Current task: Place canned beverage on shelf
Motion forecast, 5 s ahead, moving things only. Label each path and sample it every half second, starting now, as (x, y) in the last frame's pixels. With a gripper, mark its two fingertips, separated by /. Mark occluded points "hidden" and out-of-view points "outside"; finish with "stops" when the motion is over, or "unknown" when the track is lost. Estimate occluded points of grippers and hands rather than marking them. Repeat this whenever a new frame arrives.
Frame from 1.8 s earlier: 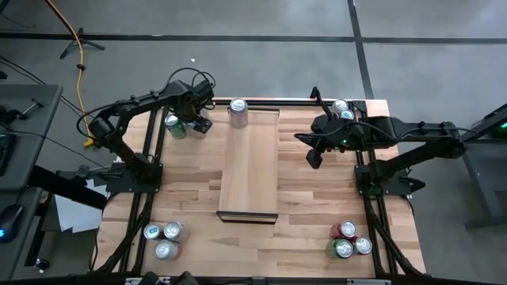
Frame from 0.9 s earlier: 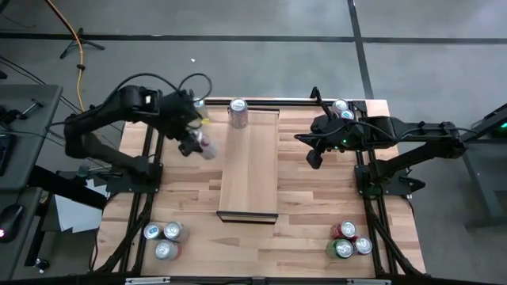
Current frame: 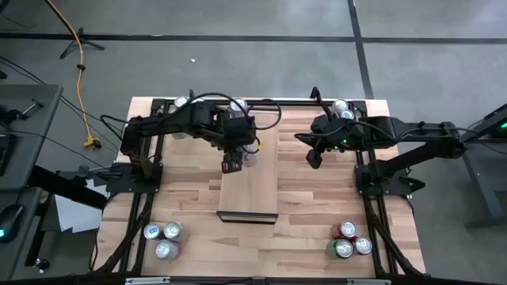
silver beverage can: (249, 155) (246, 161) (241, 159) (241, 159) (240, 159) stops
robot's left gripper: (237, 141)/(239, 154) (238, 146)/(238, 159) (235, 149)/(235, 161) (235, 148)/(235, 161) (234, 147)/(234, 162) (236, 145)/(236, 164) (234, 134)/(235, 155) (219, 139)/(220, 158) (210, 147)/(213, 164) (223, 146)/(223, 165) (236, 144)/(232, 162)

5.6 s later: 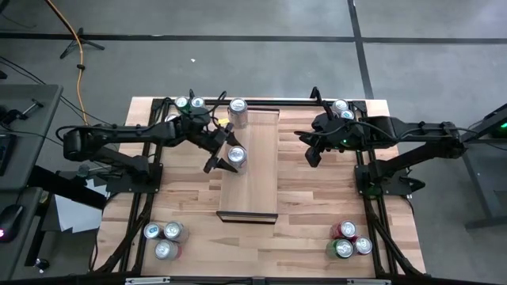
silver beverage can: (237, 161) (238, 155) (238, 146) (236, 149) (237, 150) stops
robot's left gripper: (246, 153)/(238, 168) (244, 147)/(242, 158) (235, 137)/(242, 146) (237, 140)/(245, 150) (238, 142)/(246, 151) (238, 142)/(248, 154) (233, 138)/(241, 159) (220, 127)/(229, 148) (233, 134)/(230, 155) (246, 138)/(240, 157) (250, 144)/(243, 163)

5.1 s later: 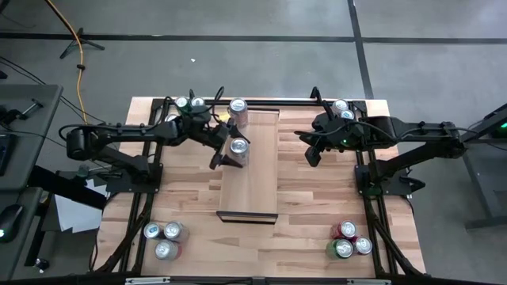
silver beverage can: (239, 152) (240, 144) (241, 139) (244, 145) (247, 148) (247, 149) (247, 149) (247, 149) (247, 149) (247, 148) (248, 141)
robot's left gripper: (250, 145)/(243, 163) (249, 140)/(248, 152) (243, 125)/(252, 136) (245, 131)/(255, 141) (248, 135)/(258, 146) (249, 136)/(259, 148) (240, 123)/(254, 142) (219, 118)/(232, 138) (210, 132)/(215, 154) (209, 148)/(210, 152) (209, 153)/(209, 153)
robot's right gripper: (300, 138)/(300, 138) (300, 138)/(300, 138) (300, 136)/(300, 136) (300, 136)/(300, 136) (300, 136)/(300, 136) (300, 136)/(300, 136) (300, 136)/(300, 136) (301, 136)/(301, 136) (274, 167)/(274, 167) (237, 176)/(237, 176) (241, 158)/(241, 158)

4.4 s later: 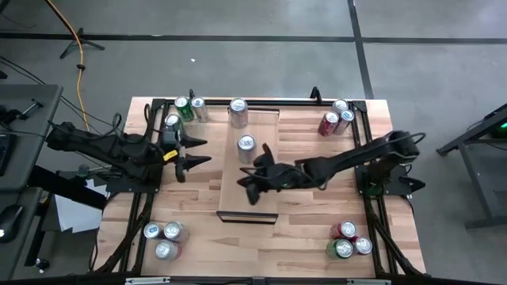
silver beverage can: (247, 149) (248, 142) (248, 136) (252, 122) (256, 115) stops
robot's left gripper: (208, 144)/(210, 154) (210, 152)/(210, 152) (209, 154)/(209, 154) (209, 154)/(209, 154) (208, 152)/(208, 152) (209, 151)/(209, 151) (209, 149)/(209, 149) (209, 144)/(209, 144) stops
robot's right gripper: (238, 180)/(238, 180) (241, 161)/(241, 161) (242, 144)/(242, 144) (248, 132)/(248, 132) (250, 123)/(250, 123) (254, 134)/(254, 134) (291, 144)/(291, 144) (301, 154)/(301, 154) (299, 151)/(299, 151) (299, 149)/(299, 149) (302, 137)/(303, 135)

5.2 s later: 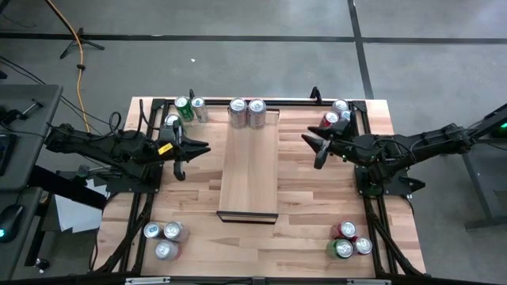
pink and silver beverage can: (337, 112) (337, 112) hidden (337, 112) (337, 112) (337, 112) (337, 111) (331, 99) (316, 87) (310, 121) (317, 183)
robot's right gripper: (302, 135)/(307, 128) (298, 124)/(309, 115) (307, 98)/(322, 95) (324, 93)/(342, 98) (338, 94)/(354, 101) (332, 105)/(348, 109) (332, 108)/(345, 111) (327, 94)/(342, 96) (316, 81)/(332, 78) (307, 117)/(319, 107) (321, 192)/(328, 177)

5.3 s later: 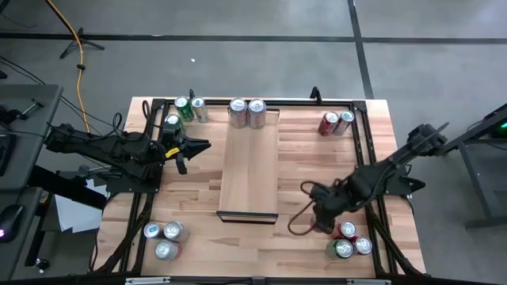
robot's left gripper: (209, 143)/(209, 143) (210, 143)/(210, 143) (210, 143)/(210, 143) (210, 143)/(210, 143) (209, 142)/(210, 142) (209, 142)/(209, 142) (210, 143)/(210, 143) (211, 154)/(211, 154) stops
robot's right gripper: (320, 220)/(327, 206) (317, 230)/(324, 216) (315, 233)/(323, 216) (315, 233)/(323, 216) (310, 229)/(319, 212) (306, 203)/(313, 184) (299, 161)/(306, 144) (286, 149)/(287, 134) (286, 148)/(287, 133) (287, 139)/(287, 138) (287, 134)/(287, 134)

